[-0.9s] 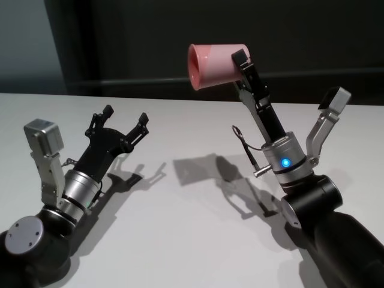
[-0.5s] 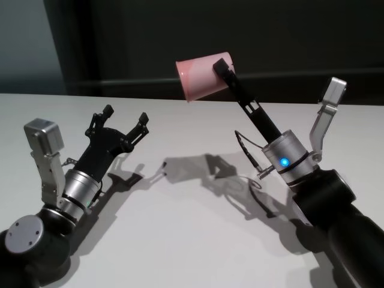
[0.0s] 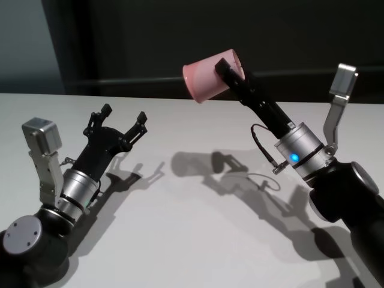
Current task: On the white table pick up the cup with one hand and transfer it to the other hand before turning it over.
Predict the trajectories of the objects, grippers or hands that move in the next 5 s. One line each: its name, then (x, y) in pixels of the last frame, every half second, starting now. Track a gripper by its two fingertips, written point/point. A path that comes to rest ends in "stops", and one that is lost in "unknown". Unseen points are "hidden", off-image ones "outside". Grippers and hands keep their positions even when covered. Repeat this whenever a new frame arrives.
pink plastic cup: (213, 76) (210, 91) (207, 106) (204, 121) (201, 138) (199, 149) (198, 154) stops
robot's right gripper: (219, 63)/(231, 65) (213, 70)/(234, 66) (199, 91)/(223, 83) (190, 114)/(214, 104) (187, 130)/(210, 119) (187, 139)/(209, 128) (185, 144)/(209, 132) (184, 140)/(212, 126) (194, 124)/(224, 110) (220, 109)/(252, 96) (251, 98)/(287, 88)

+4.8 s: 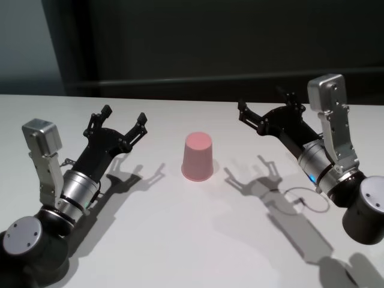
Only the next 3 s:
robot's right gripper: (239, 101)/(273, 90) (263, 99)/(300, 90) (266, 110)/(303, 104) (262, 122)/(299, 116) (262, 127)/(298, 122) stops

